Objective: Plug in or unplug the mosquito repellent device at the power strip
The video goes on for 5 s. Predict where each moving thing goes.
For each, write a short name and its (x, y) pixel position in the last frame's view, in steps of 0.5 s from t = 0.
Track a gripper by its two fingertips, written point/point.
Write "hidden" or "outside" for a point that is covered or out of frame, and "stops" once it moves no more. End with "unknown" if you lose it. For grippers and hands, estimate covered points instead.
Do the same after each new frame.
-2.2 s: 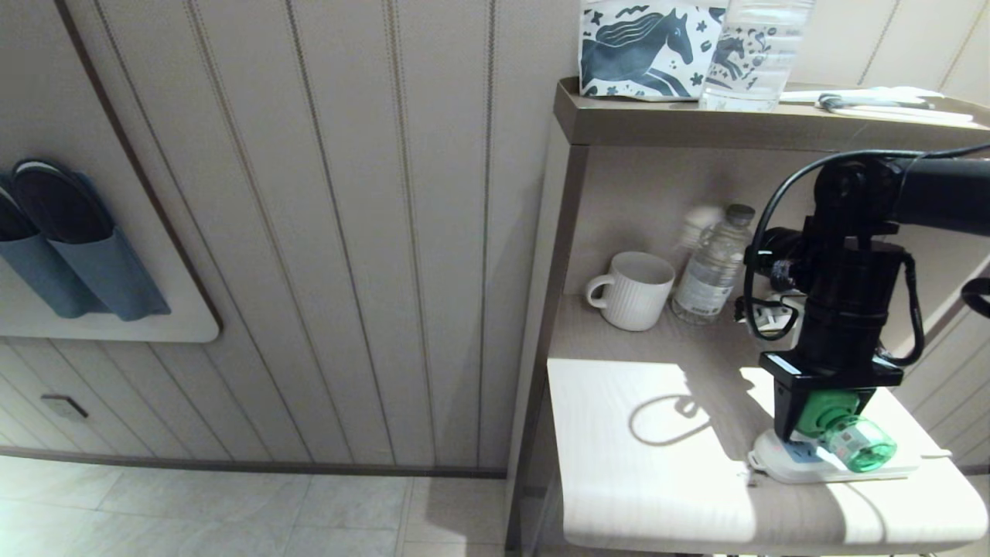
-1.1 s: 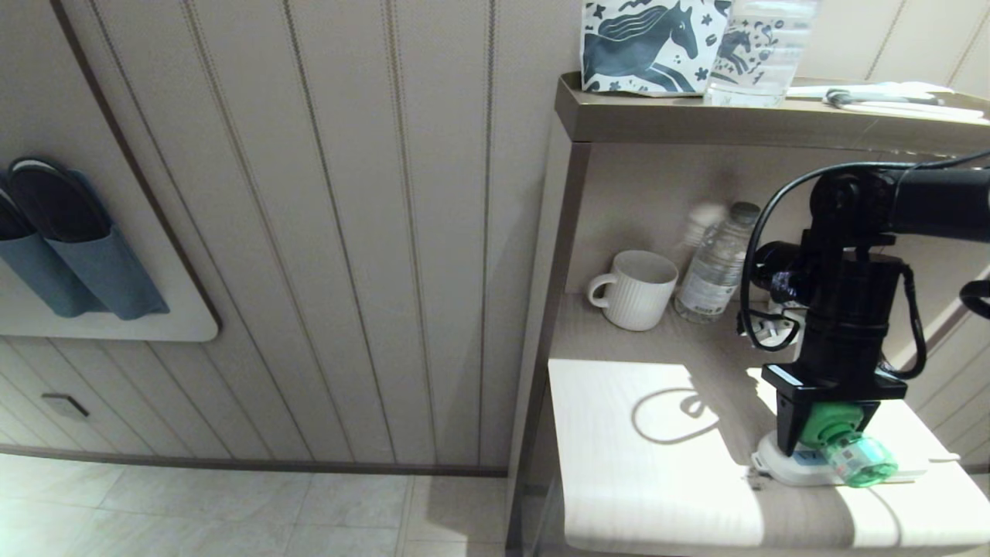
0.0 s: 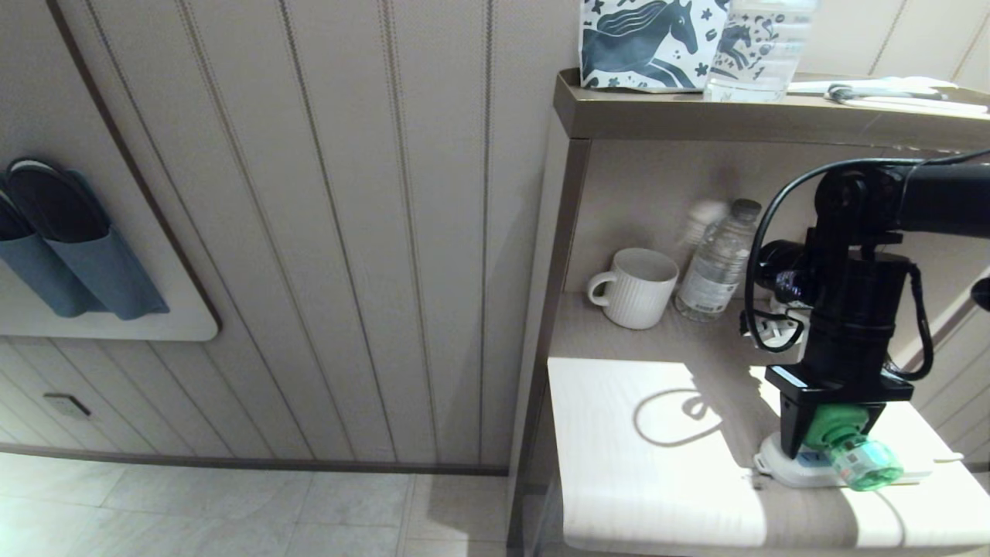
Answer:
green and white mosquito repellent device: (849, 442) (865, 463) (868, 467) (857, 453) (846, 439) stops
robot's right gripper: (793, 482)/(846, 482) (800, 490)/(878, 488) (794, 484)/(888, 482) (787, 473)/(887, 471) (763, 437)/(866, 440) (782, 412)/(894, 416) (878, 392)/(986, 398) outside outside outside outside

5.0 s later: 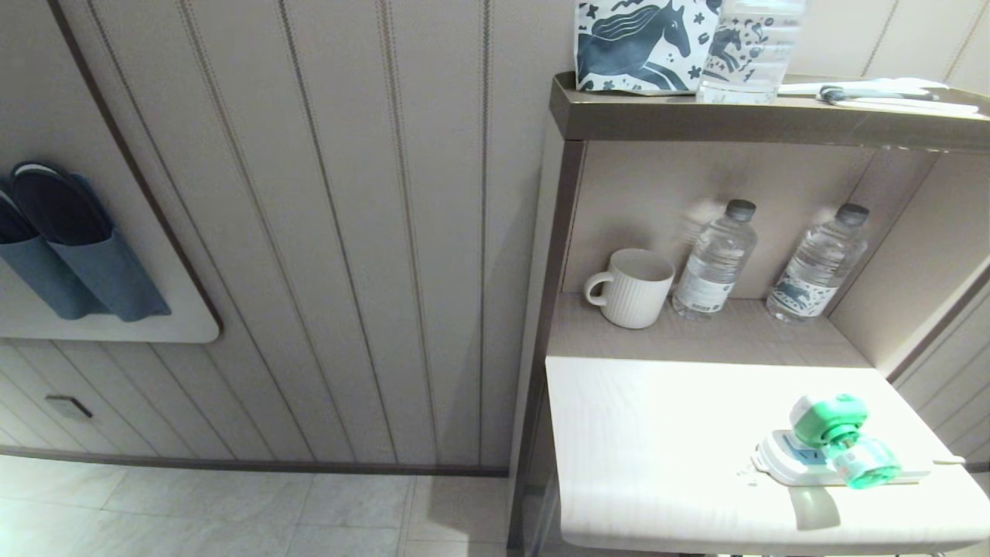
robot's right gripper: outside outside outside outside outside outside outside outside outside (926, 420)/(933, 420) (870, 403)/(943, 408)

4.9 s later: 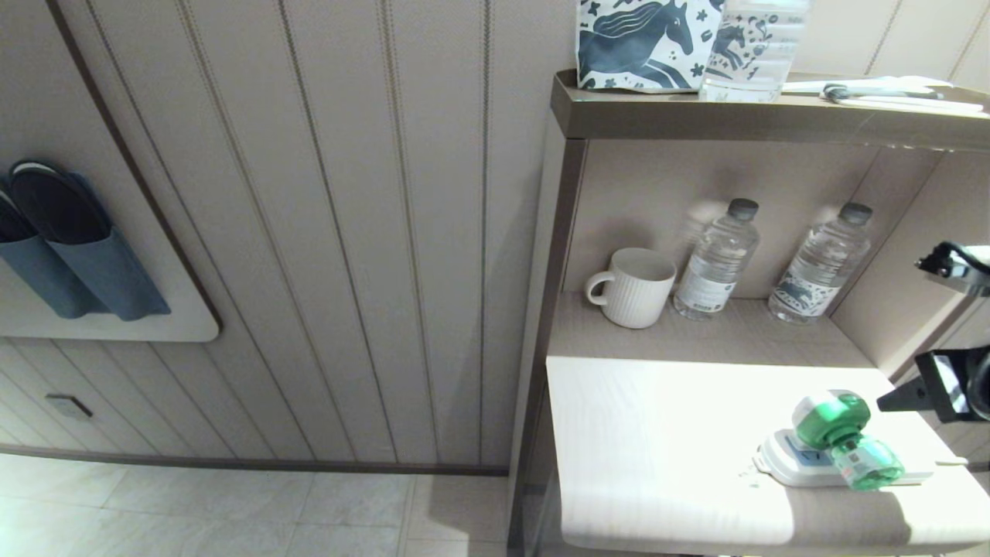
green and white mosquito repellent device: (843, 438) (843, 438) (843, 438) (843, 438) (843, 438) (835, 439) (794, 437) (747, 433) (717, 429) (701, 422) (690, 412)
white power strip: (845, 460) (845, 460) (845, 460) (845, 460) (845, 460) (836, 459) (794, 456) (754, 452) (730, 451) (717, 445) (705, 437)
robot's right gripper: (881, 411)/(943, 412) (837, 395)/(924, 410) (799, 400)/(891, 416) (777, 411)/(869, 425) (774, 414)/(851, 425) (779, 424)/(826, 429) (740, 420)/(784, 424) (690, 412)/(733, 413) (661, 410)/(704, 409) (653, 411)/(696, 410) (645, 394)/(687, 394)

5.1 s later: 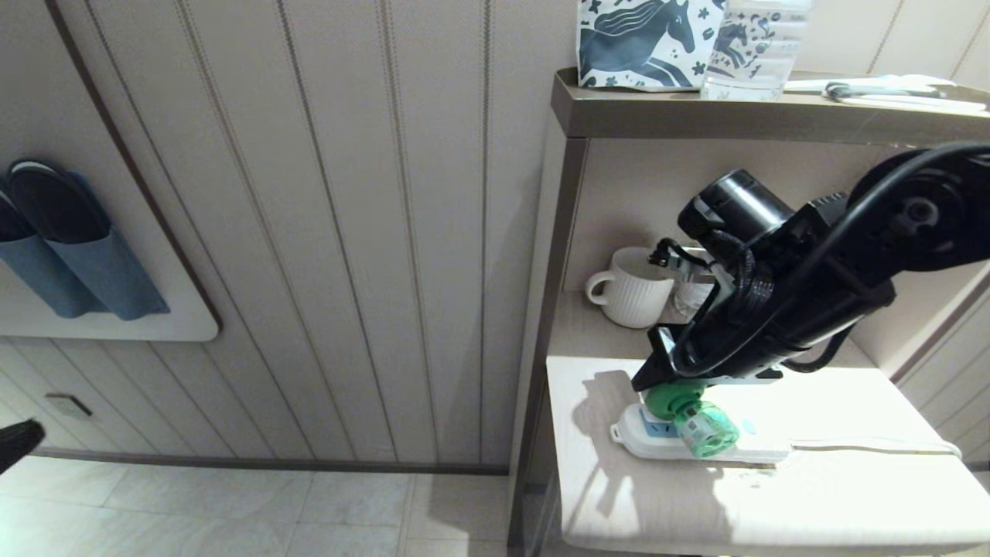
green and white mosquito repellent device: (687, 410) (647, 418) (617, 419) (614, 413) (614, 412) (614, 410) (614, 411) (615, 410) (616, 399) (616, 396) (617, 407)
white power strip: (702, 435) (668, 443) (642, 444) (642, 442) (641, 442) (640, 441) (640, 441) (640, 441) (637, 431) (635, 429) (637, 440)
robot's left gripper: (41, 435)/(43, 435) (316, 442)/(317, 443) (443, 448)/(444, 449) (528, 442)/(530, 443) (580, 462)/(581, 463) (590, 458)/(592, 459) (588, 445)/(590, 446) (587, 455)/(589, 456) (583, 460)/(585, 461) (579, 469)/(581, 470) (587, 436)/(589, 437)
robot's right gripper: (636, 389)/(678, 389) (598, 398)/(640, 395) (569, 402)/(612, 397) (565, 396)/(608, 393) (564, 393)/(606, 391) (564, 394)/(606, 392) (565, 395)/(608, 393) (564, 395)/(606, 392) (567, 386)/(611, 384) (568, 377)/(612, 375) (570, 387)/(614, 384)

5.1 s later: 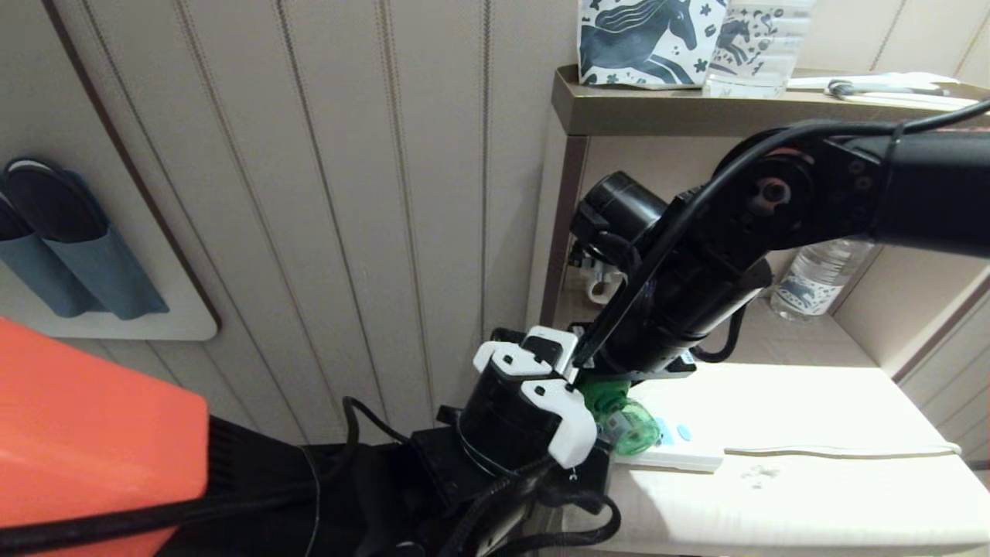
green and white mosquito repellent device: (617, 408) (611, 412) (610, 412) (612, 413) (617, 407) (619, 398) (657, 388) (724, 387) (823, 412) (880, 434) (869, 444)
robot's left gripper: (587, 432)/(589, 433) (585, 442)/(587, 443) (572, 433)/(574, 434) (572, 440)/(574, 441) (574, 456)/(576, 457) (575, 457)/(577, 458) (575, 427)/(577, 428) (475, 347)/(477, 347) (272, 329)/(274, 329) (85, 403)/(88, 403) outside
robot's right gripper: (570, 389)/(613, 386) (566, 393)/(610, 390) (566, 395)/(610, 391) (568, 397)/(612, 393) (566, 389)/(611, 385) (571, 379)/(617, 374) (606, 361)/(655, 357) (656, 350)/(709, 347) (740, 365)/(795, 363) (796, 385)/(854, 383) (789, 394)/(848, 392)

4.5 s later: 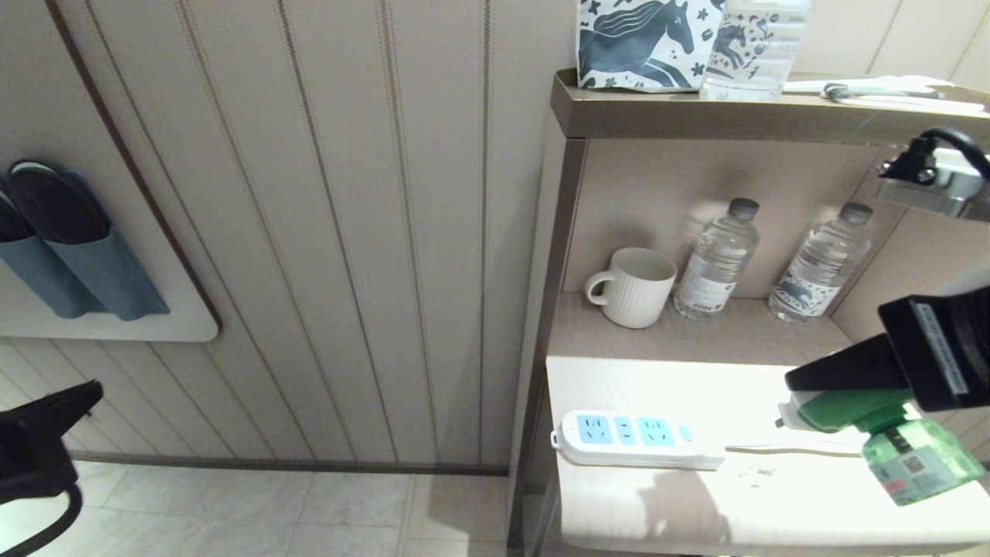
green and white mosquito repellent device: (880, 433) (870, 443) (830, 422) (801, 418) (783, 408) (812, 384) (842, 394) (818, 387) (786, 378) (749, 376) (699, 378)
robot's left gripper: (97, 394)/(100, 394) outside outside outside outside outside stops
robot's right gripper: (792, 384)/(850, 381) (795, 397)/(854, 395) (751, 366)/(808, 366) (737, 372)/(791, 372) (724, 365)/(774, 362) (760, 347)/(814, 343) (800, 359)/(857, 358) (790, 356)/(845, 356) (742, 345)/(794, 345) (711, 351)/(761, 352) (663, 365)/(708, 363)

